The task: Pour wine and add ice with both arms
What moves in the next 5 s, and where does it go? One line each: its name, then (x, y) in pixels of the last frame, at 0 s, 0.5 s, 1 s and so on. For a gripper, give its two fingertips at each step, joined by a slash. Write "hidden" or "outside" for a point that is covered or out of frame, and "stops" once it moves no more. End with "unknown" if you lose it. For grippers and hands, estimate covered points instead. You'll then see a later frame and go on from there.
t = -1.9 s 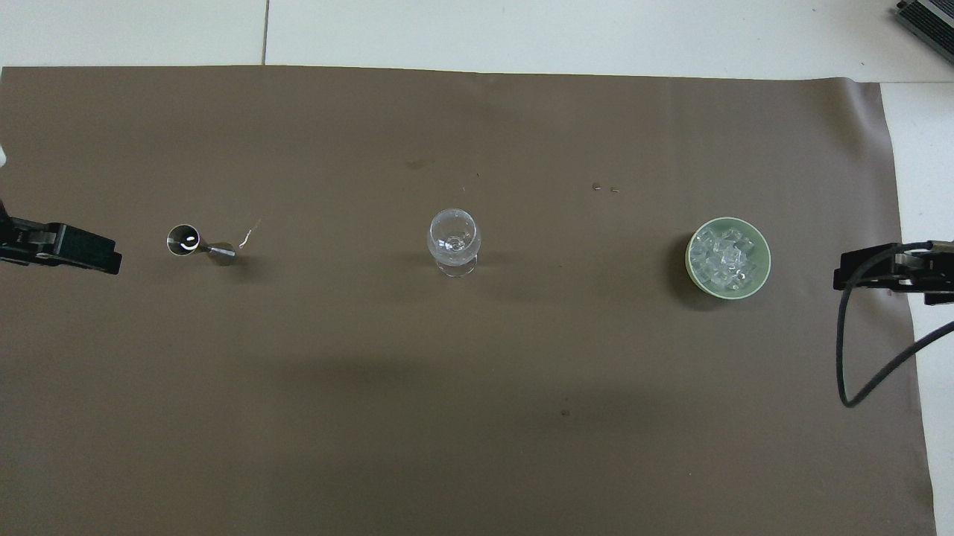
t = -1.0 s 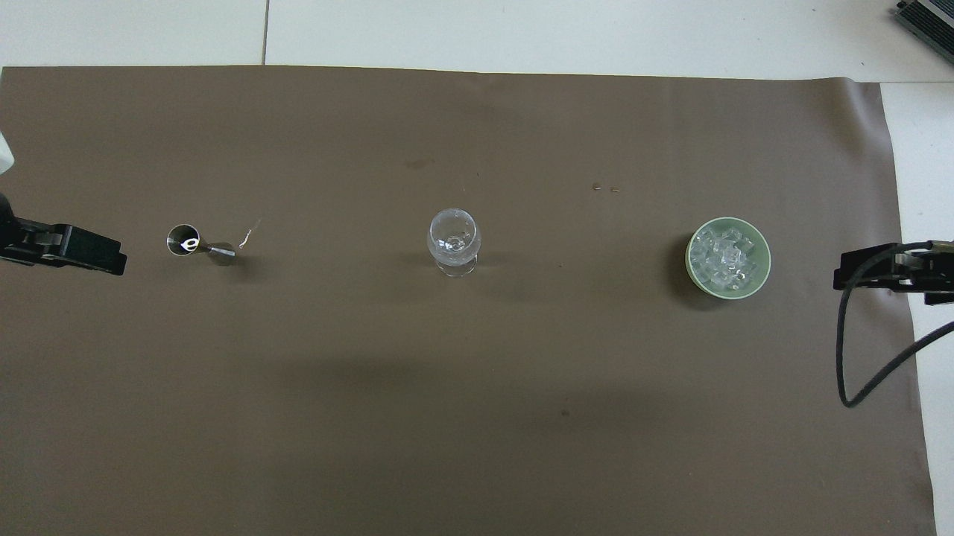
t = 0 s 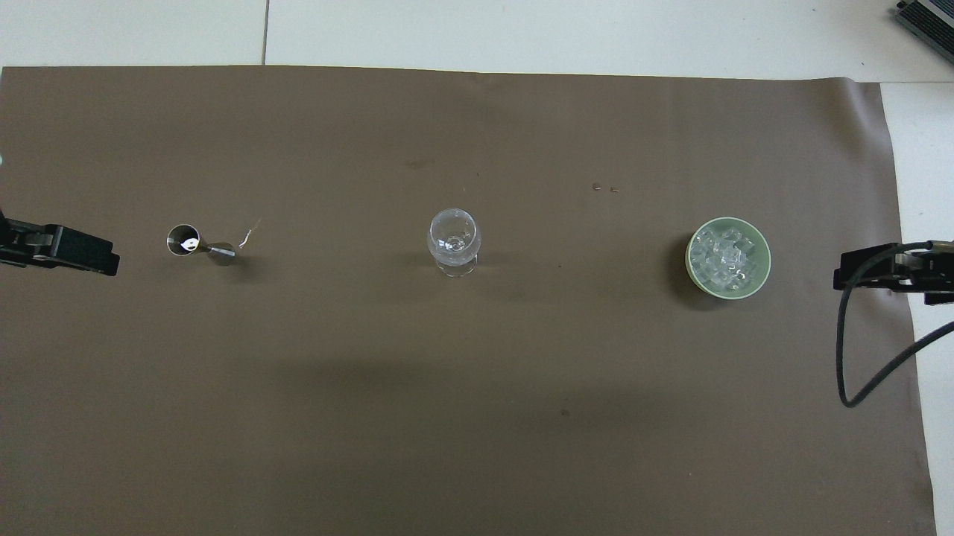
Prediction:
robot's left gripper: (109, 264)/(24, 257) (109, 265)/(24, 258) (104, 266)/(18, 260) (97, 266)/(12, 261) (86, 262)/(1, 259) (86, 261)/(1, 258) (89, 265)/(5, 262) (89, 254)/(3, 256) (111, 231)/(33, 236) (114, 195)/(48, 215) (118, 173)/(66, 213)

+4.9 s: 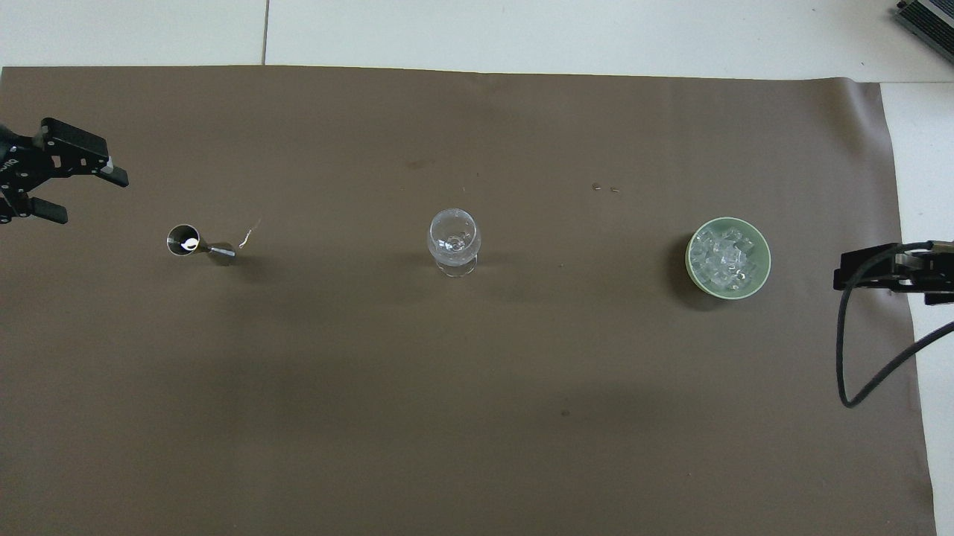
robot's left gripper: (121, 180)/(64, 214) (115, 164)/(76, 215) (105, 158)/(88, 220) (106, 159)/(106, 220) (119, 195)/(126, 250) (138, 217)/(151, 268) (155, 234)/(177, 283) (175, 242)/(203, 287) (189, 242)/(221, 283) (189, 233)/(225, 271) (189, 231)/(226, 266)

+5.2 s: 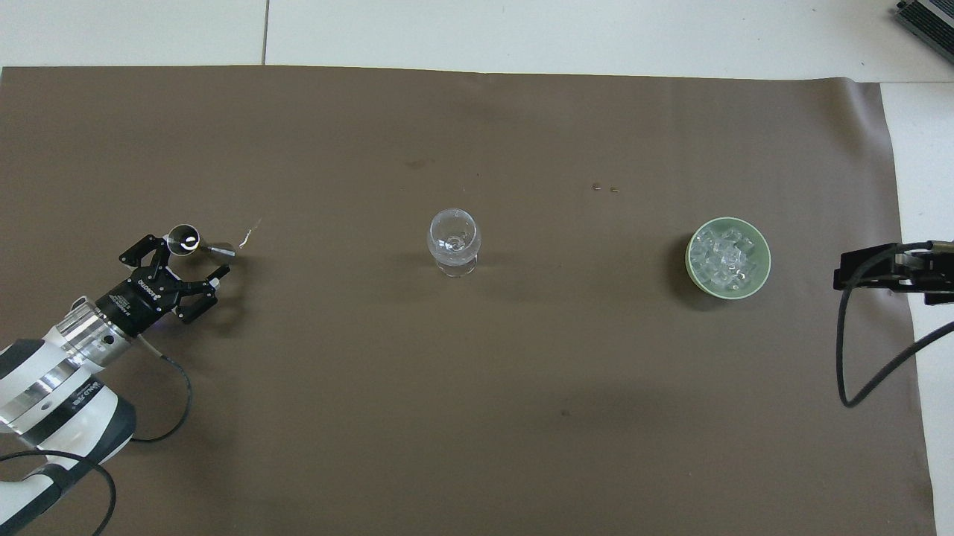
steel jigger: (201, 246) (201, 246) (198, 244) (187, 232) (206, 202) (258, 198) (315, 209) (357, 216) (375, 218) (389, 223) (397, 216)
robot's left gripper: (190, 231)/(225, 263) (198, 232)/(217, 249) (203, 235)/(212, 243) (193, 222)/(202, 230) (210, 192)/(220, 201) (264, 188)/(273, 198) (324, 203)/(333, 215) (366, 208)/(376, 219) (373, 203)/(383, 215) (384, 207)/(392, 219) (386, 197)/(393, 209)
robot's right gripper: (927, 293)/(841, 280) (927, 293)/(841, 280) (927, 293)/(841, 280) (927, 293)/(841, 280) (927, 293)/(841, 280) (927, 293)/(841, 280) (927, 293)/(841, 280) (924, 296)/(838, 282) (915, 288)/(829, 276) (898, 300)/(816, 289) (897, 306)/(815, 296)

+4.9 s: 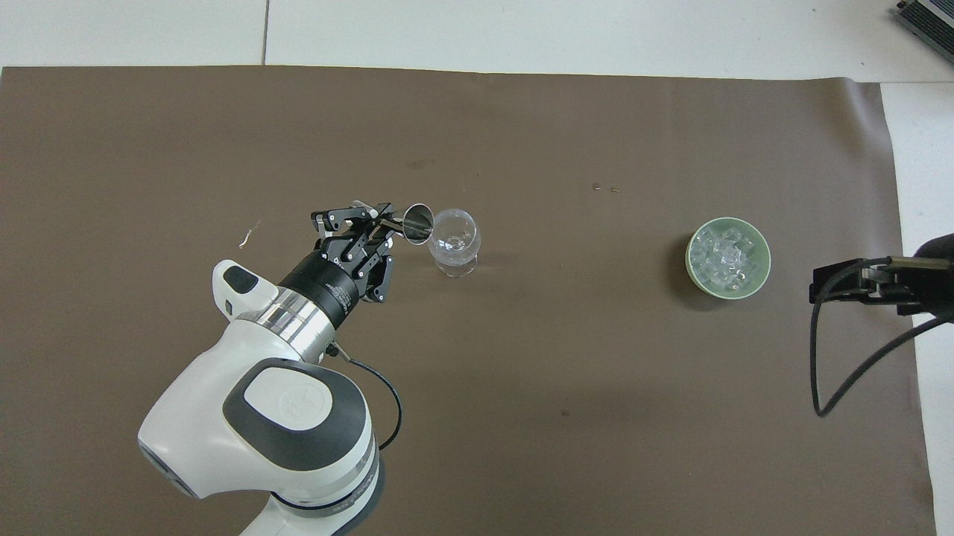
steel jigger: (396, 223) (398, 197) (397, 197) (400, 197) (405, 197) (413, 195) (411, 192) (412, 191) (411, 190) (386, 186) (337, 194)
robot's left gripper: (385, 203)/(392, 215) (389, 178)/(394, 190) (391, 176)/(394, 189) (393, 178)/(392, 189) (410, 177)/(407, 188) (416, 179)/(409, 187) (414, 176)/(407, 184) (418, 175)/(413, 185) (412, 176)/(413, 188) (376, 165)/(383, 178) (331, 180)/(338, 192)
robot's right gripper: (899, 304)/(816, 293) (897, 308)/(814, 298) (896, 309)/(814, 298) (895, 310)/(812, 300) (894, 310)/(812, 300) (894, 311)/(812, 300) (894, 311)/(812, 300) (893, 312)/(811, 302) (893, 312)/(811, 303) (887, 296)/(807, 291) (825, 265)/(751, 267)

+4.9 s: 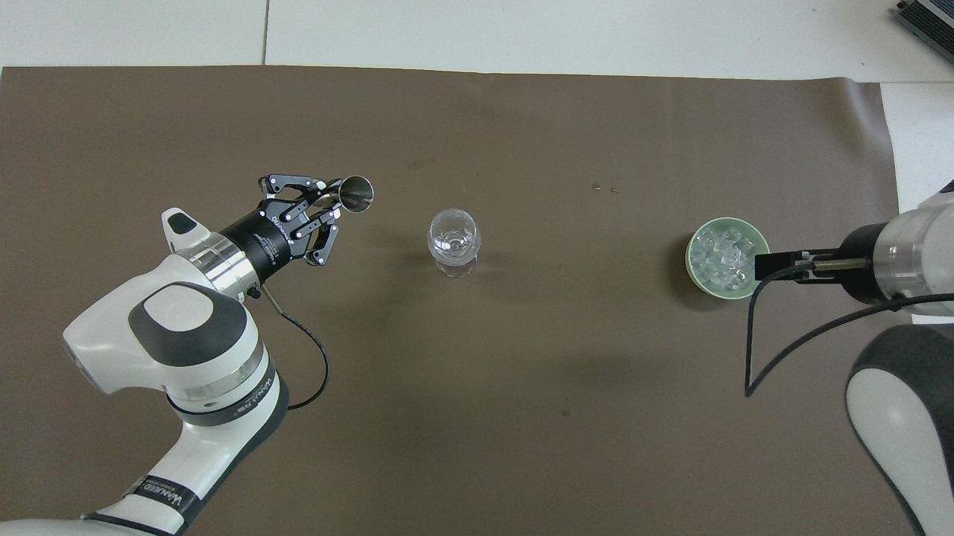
steel jigger: (344, 195) (292, 190) (251, 179) (225, 171) (196, 183) (179, 205) (181, 226) (191, 240) (200, 240) (207, 243) (206, 247)
robot's left gripper: (338, 179)/(345, 191) (292, 184)/(300, 195) (244, 170)/(255, 181) (231, 160)/(240, 172) (206, 178)/(212, 191) (189, 200)/(194, 212) (193, 221)/(198, 232) (198, 234)/(204, 244) (208, 232)/(215, 242) (213, 236)/(219, 245) (213, 238)/(221, 250)
robot's right gripper: (836, 268)/(761, 269) (791, 246)/(726, 258) (761, 237)/(705, 251) (758, 245)/(705, 257) (746, 255)/(705, 265) (742, 259)/(706, 268) (744, 254)/(709, 263) (744, 255)/(712, 263) (740, 256)/(716, 262) stops

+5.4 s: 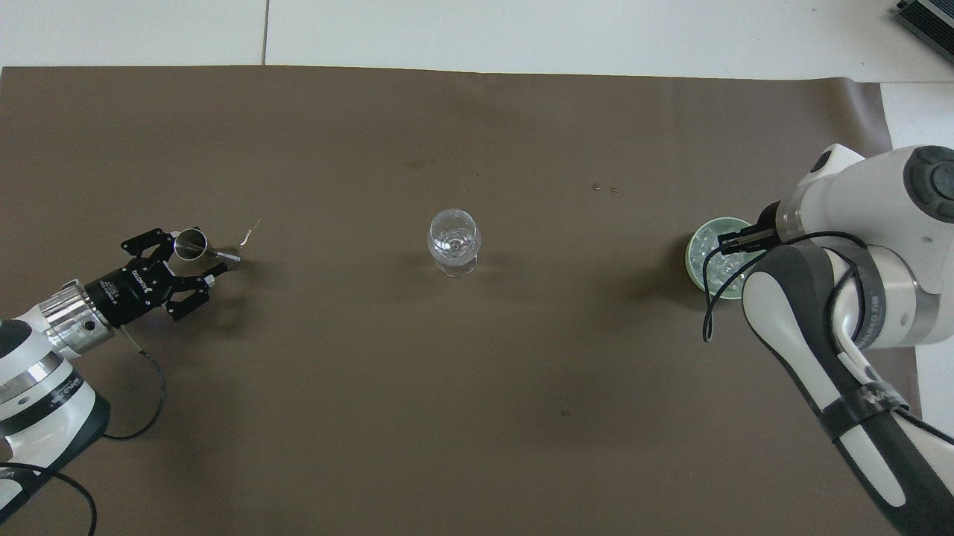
robot's left gripper: (198, 230)/(223, 262) (175, 228)/(208, 268) (161, 226)/(195, 268) (158, 230)/(190, 279) (165, 252)/(180, 305) (151, 249)/(142, 302) (141, 246)/(110, 289) (151, 249)/(101, 274) (158, 252)/(93, 259) (192, 226)/(121, 224) (144, 212)/(60, 206)
robot's right gripper: (739, 240)/(724, 243) (675, 211)/(658, 211) (556, 198)/(539, 191) (458, 216)/(443, 206) (451, 222)/(437, 212) (452, 226)/(437, 216) (470, 237)/(423, 204) (520, 217)/(461, 193) (620, 204)/(551, 186) (697, 218)/(620, 195) (800, 236)/(713, 217)

